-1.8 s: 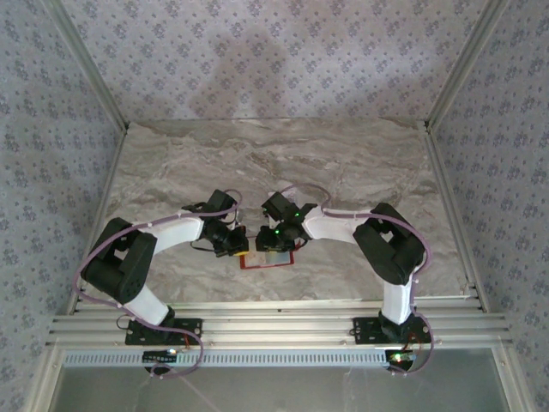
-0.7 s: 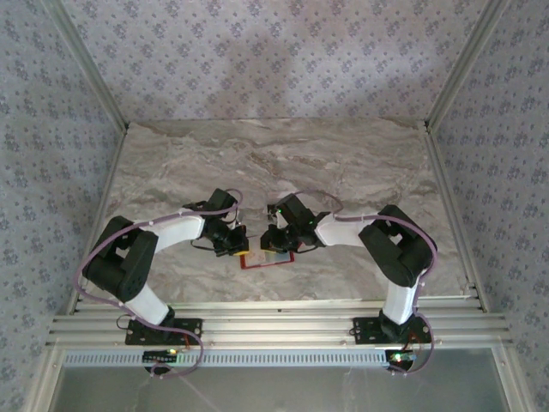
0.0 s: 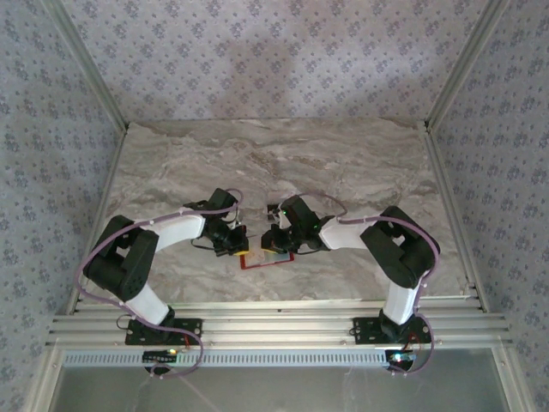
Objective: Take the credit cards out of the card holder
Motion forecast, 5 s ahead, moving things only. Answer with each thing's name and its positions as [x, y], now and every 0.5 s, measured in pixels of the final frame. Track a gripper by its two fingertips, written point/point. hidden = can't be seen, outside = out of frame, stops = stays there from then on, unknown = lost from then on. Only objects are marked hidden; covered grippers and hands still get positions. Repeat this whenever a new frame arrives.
pale pink credit card: [256, 251] [257, 251] [258, 251] [259, 251] [259, 251] [259, 251] [259, 251] [260, 251] [265, 249] [279, 243] [285, 224]
robot's left gripper: [247, 252]/[247, 252] [247, 252]/[247, 252] [247, 252]/[247, 252] [253, 249]/[255, 248] [253, 250]/[254, 250] [252, 251]/[253, 250] [249, 251]/[250, 251] [249, 252]/[250, 252] [249, 252]/[250, 252] [248, 246]/[249, 246] [241, 242]/[244, 241]
robot's right gripper: [261, 247]/[262, 247] [264, 245]/[265, 246] [265, 245]/[267, 246] [264, 246]/[265, 247] [263, 246]/[266, 247] [264, 247]/[264, 247] [267, 246]/[267, 246] [264, 245]/[265, 246] [269, 244]/[269, 244] [282, 239]/[282, 239] [290, 226]/[290, 226]

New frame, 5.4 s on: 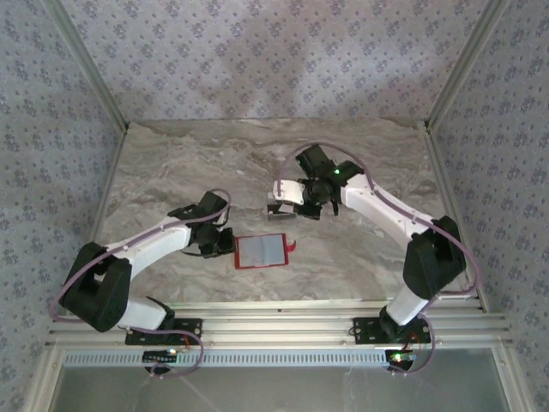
pale pink credit card: [287, 206] [287, 191] [283, 197] stops
robot's right gripper: [296, 208]/[296, 208] [288, 190]/[288, 190] [285, 195]/[285, 195] [285, 202]/[285, 200] [285, 192]/[285, 186] [286, 188]/[289, 183] [285, 212]/[286, 212] [255, 241]/[259, 241] [242, 251]/[246, 251] [245, 249]/[252, 250] [249, 250]/[265, 248]

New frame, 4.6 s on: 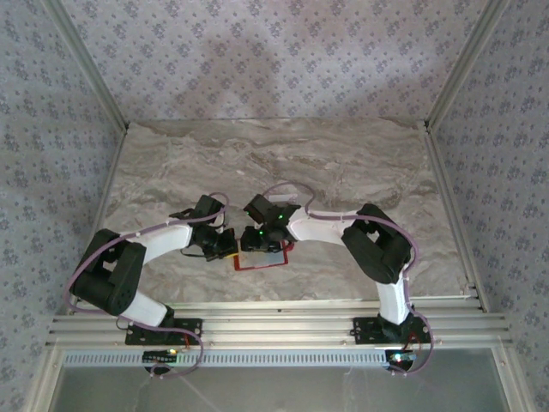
robot's right gripper: [246, 248]/[254, 249] [252, 249]/[270, 248] [269, 247]/[286, 244] [280, 242]/[286, 242] [257, 248]/[263, 248] [253, 247]/[258, 248] [251, 247]/[256, 247] [254, 248]/[259, 248] [256, 247]/[261, 247] [255, 244]/[259, 245] [250, 247]/[254, 247]

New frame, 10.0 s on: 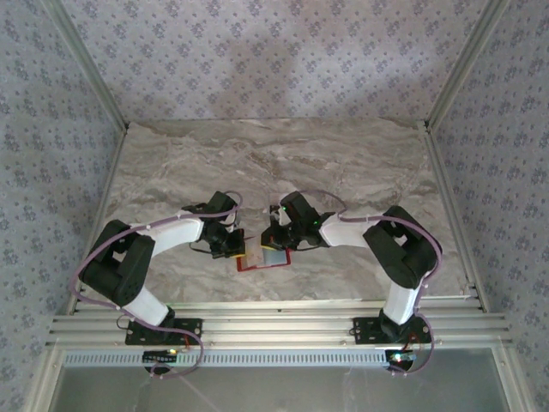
pale pink credit card: [253, 252] [253, 252] [253, 252] [264, 246] [281, 237] [289, 216] [286, 197] stops
robot's left gripper: [242, 254]/[242, 254] [242, 254]/[242, 254] [242, 255]/[242, 254] [241, 255]/[241, 255] [237, 252]/[238, 252] [238, 246]/[239, 246] [231, 251]/[233, 251] [227, 251]/[229, 250] [224, 253]/[227, 253] [224, 254]/[226, 253] [208, 248]/[230, 243]
robot's right gripper: [261, 244]/[261, 244] [259, 245]/[261, 246] [260, 250]/[261, 250] [266, 248]/[266, 248] [286, 240]/[286, 240] [298, 222]/[298, 222] [294, 199]/[294, 199] [288, 192]/[288, 192] [287, 199]/[287, 199] [287, 197]/[287, 194] [294, 188]/[299, 166]

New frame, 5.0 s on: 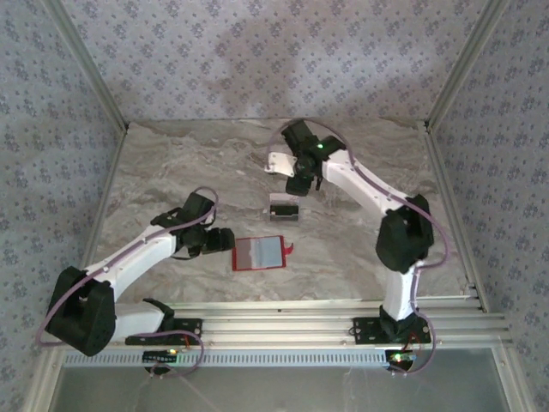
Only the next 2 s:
robot's left gripper: [208, 248]/[230, 243] [173, 216]/[204, 211] [147, 209]/[178, 205] [155, 198]/[184, 195] [155, 197]/[184, 194]
robot's right gripper: [294, 188]/[299, 166] [347, 188]/[375, 176] [362, 202]/[391, 200] [365, 195]/[394, 195] [365, 195]/[394, 195]

